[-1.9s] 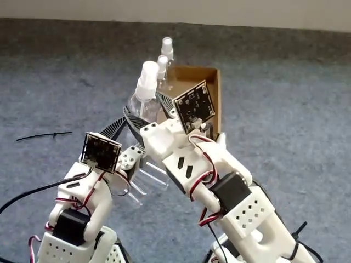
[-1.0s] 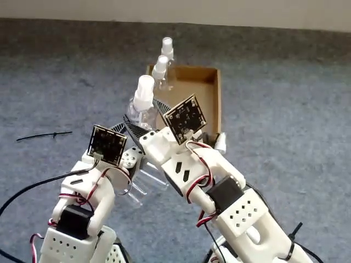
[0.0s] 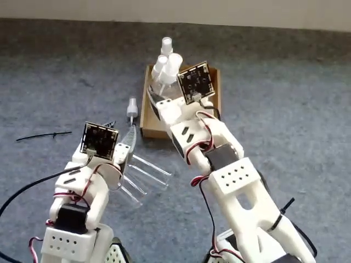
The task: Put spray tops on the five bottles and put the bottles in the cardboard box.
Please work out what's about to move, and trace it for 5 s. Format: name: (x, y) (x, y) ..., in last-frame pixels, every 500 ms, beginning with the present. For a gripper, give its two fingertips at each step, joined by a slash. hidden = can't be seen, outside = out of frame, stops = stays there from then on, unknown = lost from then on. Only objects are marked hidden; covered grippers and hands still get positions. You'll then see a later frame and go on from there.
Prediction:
clear bottle with white spray top: (165, 93) (162, 99) (157, 103) (156, 100) (157, 99) (156, 101) (157, 102) (158, 101) (160, 101) (161, 103) (159, 106)
left gripper: (116, 121)/(134, 124) (91, 116)/(111, 116) (76, 113)/(97, 111) (76, 113)/(97, 111) stops
right gripper: (149, 87)/(177, 78) (147, 96)/(174, 87) (142, 106)/(169, 95) (141, 104)/(168, 93) (142, 102)/(169, 93) (143, 105)/(168, 96) (144, 107)/(168, 98) (146, 107)/(170, 98) (148, 106)/(171, 98) (148, 105)/(173, 98) (149, 102)/(174, 95)

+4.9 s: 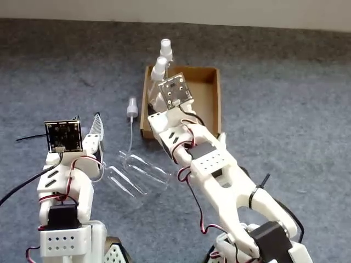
white spray top with tube: (219, 162) (219, 162) (219, 162) (219, 162) (219, 162) (219, 162) (221, 162) (228, 161) (226, 162) (223, 163) (223, 163)
left gripper: (78, 115)/(98, 113) (78, 115)/(98, 113) (78, 115)/(98, 113) (48, 111)/(69, 108) (44, 115)/(64, 113) (41, 118)/(61, 116) stops
right gripper: (149, 103)/(174, 96) (149, 99)/(174, 92) (154, 100)/(180, 92) (152, 158)/(167, 146) (190, 150)/(208, 144) (211, 153)/(231, 149) (213, 165)/(231, 161) (225, 163)/(243, 161) (231, 157)/(251, 156) (223, 154)/(244, 152) (212, 152)/(232, 149)

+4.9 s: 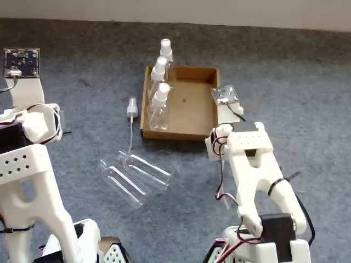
white spray top with tube: (223, 163) (223, 163) (223, 163) (223, 163) (222, 163) (225, 166) (227, 173) (163, 159) (127, 161) (122, 167) (122, 169)
right gripper: (212, 152)/(232, 150) (211, 150)/(231, 147) (210, 147)/(230, 145) (210, 148)/(229, 145) (210, 149)/(228, 146) (217, 150)/(231, 149) (222, 153)/(235, 153) (149, 141)/(160, 134) (112, 150)/(122, 141) (108, 160)/(120, 151) (115, 161)/(131, 148)

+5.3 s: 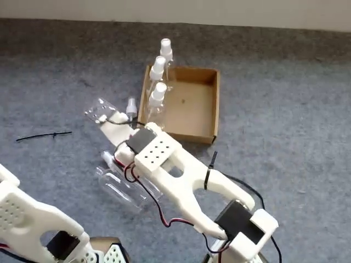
clear plastic bottle: (145, 177) (152, 178) (157, 176) (166, 164) (177, 174) (181, 178) stops
left gripper: outside outside (0, 119)/(7, 116) (39, 132)/(58, 131) (83, 145)/(102, 144) (101, 156)/(121, 155) (101, 157)/(120, 156) (101, 153)/(122, 150) (103, 152)/(129, 149) (100, 164)/(130, 163) (101, 160)/(126, 159)
right gripper: (120, 161)/(137, 147) (133, 173)/(152, 158) (141, 176)/(160, 162) (155, 167)/(172, 154) (167, 177)/(185, 163) (171, 181)/(190, 166) stops

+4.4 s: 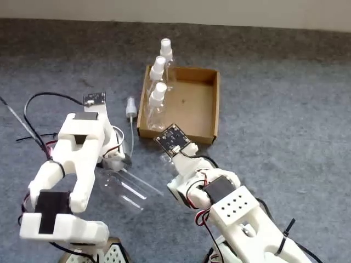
white spray top with tube: (126, 171) (123, 173) (120, 175) (116, 176) (105, 151) (93, 125) (97, 113) (155, 65) (166, 53) (174, 85) (174, 113)
white spray top with tube: (132, 123) hidden hidden hidden hidden hidden (111, 119) (111, 119) (111, 119) hidden (111, 119)
clear plastic bottle: (181, 177) (181, 177) (181, 177) (181, 177) (180, 167) (179, 157) (178, 145) (178, 141) stops
clear plastic bottle: (122, 189) (119, 192) (116, 195) (113, 197) (114, 197) stops
left gripper: (100, 165)/(131, 164) (101, 161)/(127, 160) (102, 157)/(122, 156) (103, 153)/(118, 152) (89, 119)/(105, 117) (75, 86)/(91, 82) (79, 55)/(93, 53) (144, 24)/(164, 28) (157, 9)/(177, 15) (167, 44)/(188, 50) (168, 96)/(190, 105)
right gripper: (171, 180)/(189, 165) (171, 180)/(189, 165) (171, 180)/(189, 165) (171, 180)/(189, 165) (168, 170)/(189, 155) (165, 161)/(188, 145) (163, 147)/(189, 132) (162, 142)/(189, 128) stops

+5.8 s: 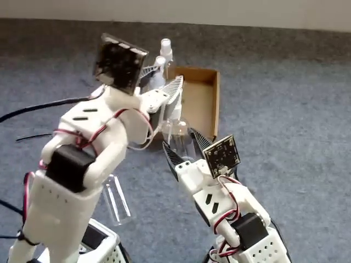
white spray top with tube: (173, 118) (172, 120) (172, 117) (186, 98) (201, 79) (205, 75) (198, 92) (203, 95) (204, 98) (202, 101) (200, 105)
clear plastic bottle: (179, 141) (179, 141) (179, 141) (187, 124) (196, 107) (198, 104) (192, 118) (192, 120) (192, 121) (192, 123) (191, 125)
left gripper: (160, 66)/(183, 76) (147, 77)/(169, 86) (138, 87)/(160, 96) (152, 103)/(176, 120) (166, 119)/(193, 144) (174, 127)/(200, 152) (173, 123)/(193, 141) (176, 125)/(192, 139) (176, 125)/(192, 138) (177, 126)/(193, 140) (179, 127)/(194, 142)
right gripper: (163, 141)/(191, 128) (163, 142)/(190, 129) (163, 141)/(190, 128) (173, 121)/(201, 114) (183, 101)/(212, 99) (185, 96)/(216, 96) (177, 110)/(210, 107) (181, 110)/(215, 108) (181, 110)/(216, 109) (181, 113)/(215, 112) (181, 116)/(215, 115)

